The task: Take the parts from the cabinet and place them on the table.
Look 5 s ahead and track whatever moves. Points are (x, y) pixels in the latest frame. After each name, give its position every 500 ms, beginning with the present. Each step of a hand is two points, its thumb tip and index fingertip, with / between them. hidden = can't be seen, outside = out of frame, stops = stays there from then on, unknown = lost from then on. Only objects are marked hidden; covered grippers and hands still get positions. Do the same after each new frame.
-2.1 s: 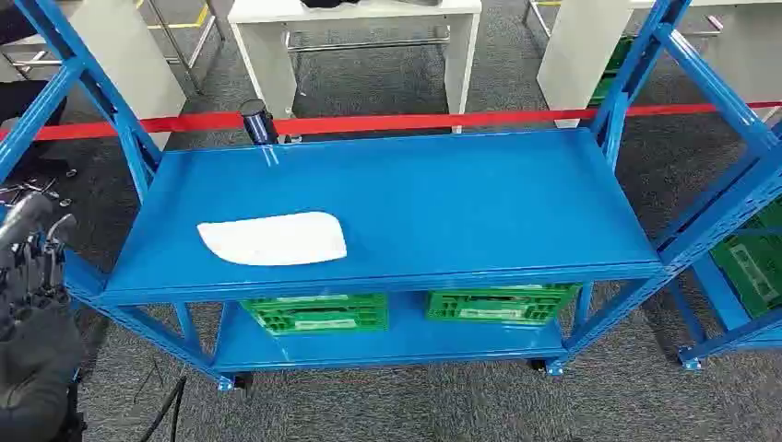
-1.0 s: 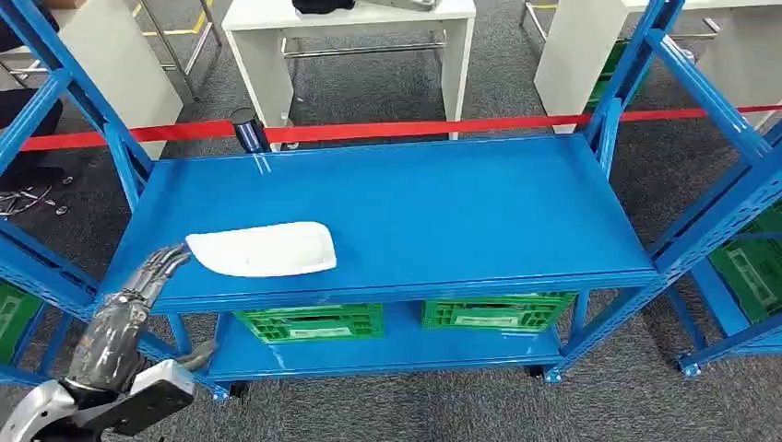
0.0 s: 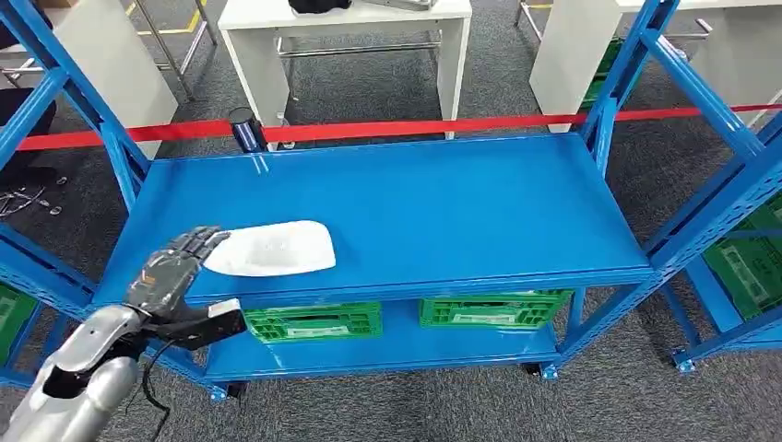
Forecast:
white plastic mirror cover: (264, 249) (270, 249) (275, 248) (281, 248) (266, 248) (276, 247) (268, 247) (266, 245) (272, 241) (271, 237) (266, 237)
left robot hand: (221, 305)/(230, 234) (231, 302)/(241, 232) (241, 299)/(252, 230) (250, 295)/(263, 228) (252, 298)/(265, 235) (245, 297)/(257, 238) (246, 294)/(259, 237) (254, 284)/(266, 230) (262, 270)/(273, 225) (262, 265)/(272, 246) (262, 261)/(271, 248)

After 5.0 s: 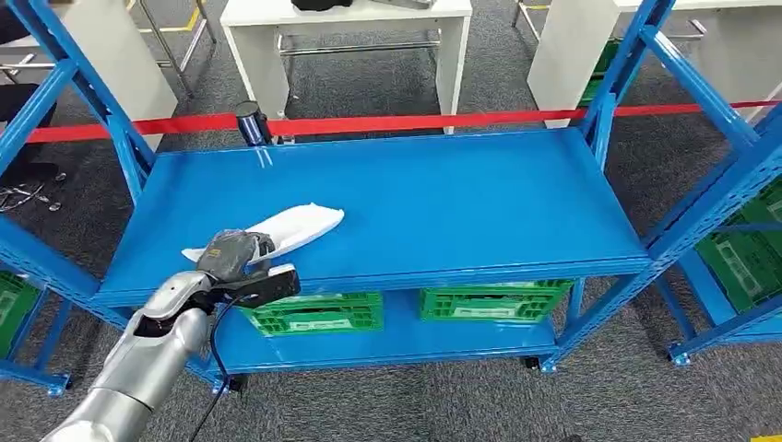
white plastic mirror cover: (266, 237) (227, 216) (141, 168) (191, 252) (301, 251) (364, 231) (379, 233) (391, 235) (401, 237) (411, 238) (419, 250)
left robot hand: (262, 261)/(271, 248) (231, 257)/(242, 233) (165, 250)/(177, 201) (200, 316)/(221, 263) (259, 323)/(292, 265) (292, 309)/(328, 252) (303, 307)/(338, 255) (310, 307)/(346, 257) (314, 308)/(351, 258) (319, 309)/(357, 260) (324, 316)/(362, 270)

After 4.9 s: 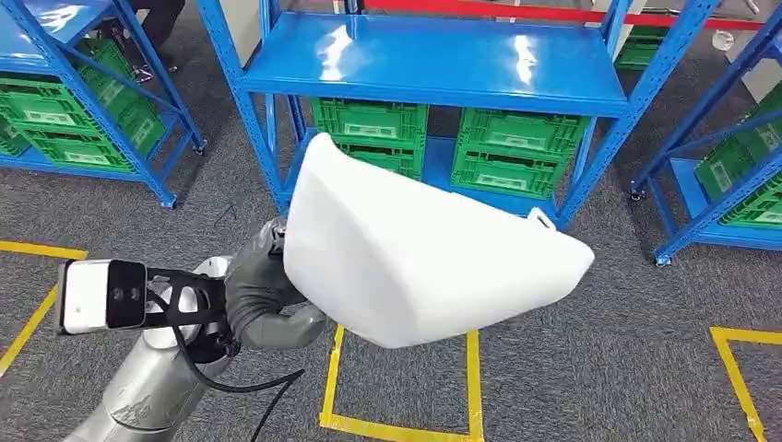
white plastic mirror cover: (423, 248) (404, 258) (404, 272) (407, 288) (419, 314) (416, 318) (412, 323) (400, 330) (387, 343) (376, 375) (381, 392)
left robot hand: (325, 315)/(364, 269) (318, 319)/(352, 275) (314, 324)/(349, 283) (314, 331)/(347, 294) (315, 344)/(347, 310) (314, 348)/(343, 314) (312, 351)/(339, 318) (308, 359)/(337, 325) (304, 371)/(329, 337) (298, 392)/(307, 361) (299, 406)/(311, 374)

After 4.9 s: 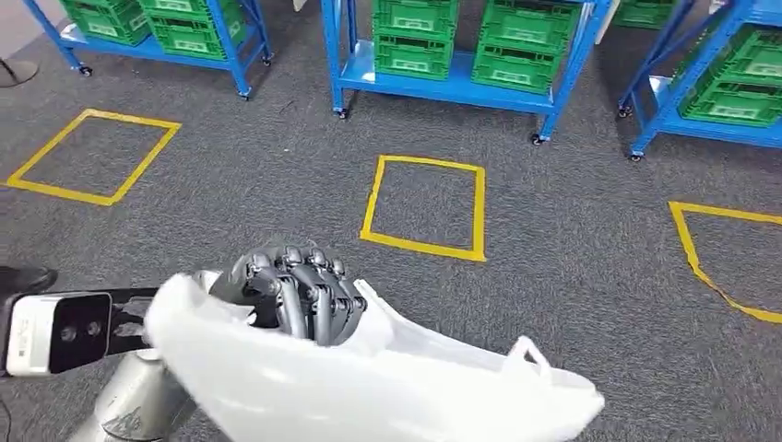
white plastic mirror cover: (367, 385) (440, 422) (438, 428) (457, 427) (502, 415) (506, 404) (508, 401) (511, 411) (505, 414) (513, 415) (509, 419)
left robot hand: (293, 399)/(303, 366) (324, 432)/(343, 407) (334, 437)/(352, 421) (351, 427)/(369, 408) (364, 390)/(385, 366) (369, 386)/(391, 357) (371, 386)/(393, 356) (375, 389)/(396, 365) (371, 392)/(391, 368) (379, 391)/(398, 370) (375, 395)/(394, 375)
human hand: outside outside outside outside outside (117, 39)/(103, 53) (135, 31)/(125, 46) (181, 27)/(176, 40) (247, 12)/(242, 22) (321, 7)/(318, 17) (402, 6)/(398, 16)

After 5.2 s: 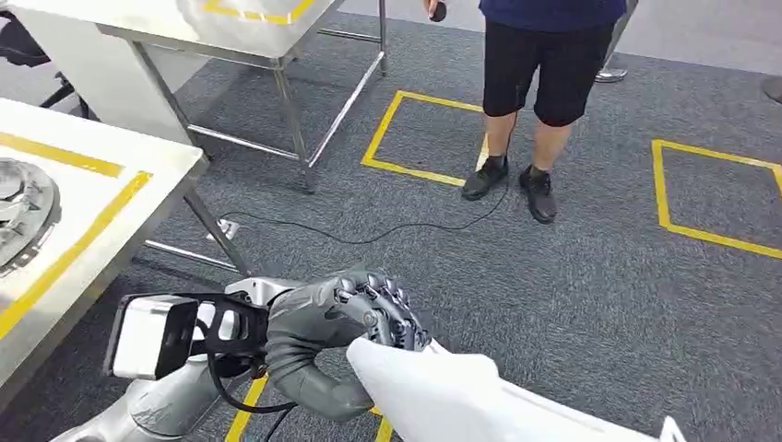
white plastic mirror cover: (507, 420) (497, 418) (497, 418) (499, 422) (501, 424) (503, 420) (511, 414) (507, 388) (503, 363) (490, 308) (483, 283)
left robot hand: (374, 397)/(392, 377) (369, 398)/(387, 379) (367, 398)/(385, 379) (370, 400)/(387, 382) (373, 402)/(391, 386) (373, 399)/(392, 380) (376, 391)/(396, 369) (376, 376)/(401, 348) (376, 361)/(406, 327) (384, 336)/(410, 297) (383, 325)/(409, 281)
human hand: (434, 6)/(430, 16) (481, 6)/(477, 17) (514, 18)/(510, 29) (565, 23)/(558, 34) (661, 62)/(655, 70) (742, 81)/(736, 87) outside outside outside outside outside

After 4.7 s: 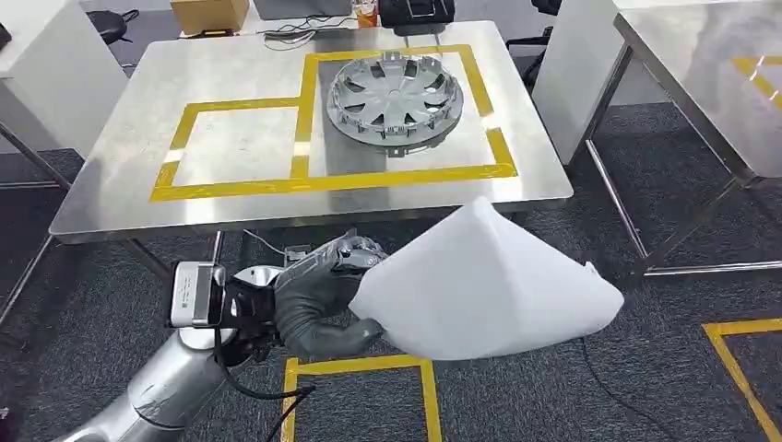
white plastic mirror cover: (483, 287) (483, 280) (481, 287) (479, 294) (476, 296) (474, 299) (425, 269) (363, 231) (302, 193) (248, 201) (250, 215)
left robot hand: (382, 326)/(409, 283) (384, 324)/(409, 280) (380, 329)/(407, 284) (376, 334)/(405, 289) (375, 335)/(403, 291) (372, 336)/(401, 292) (350, 301)/(373, 264) (324, 257)/(339, 229) (298, 214)/(304, 194) (248, 220)/(253, 199) (246, 234)/(253, 206)

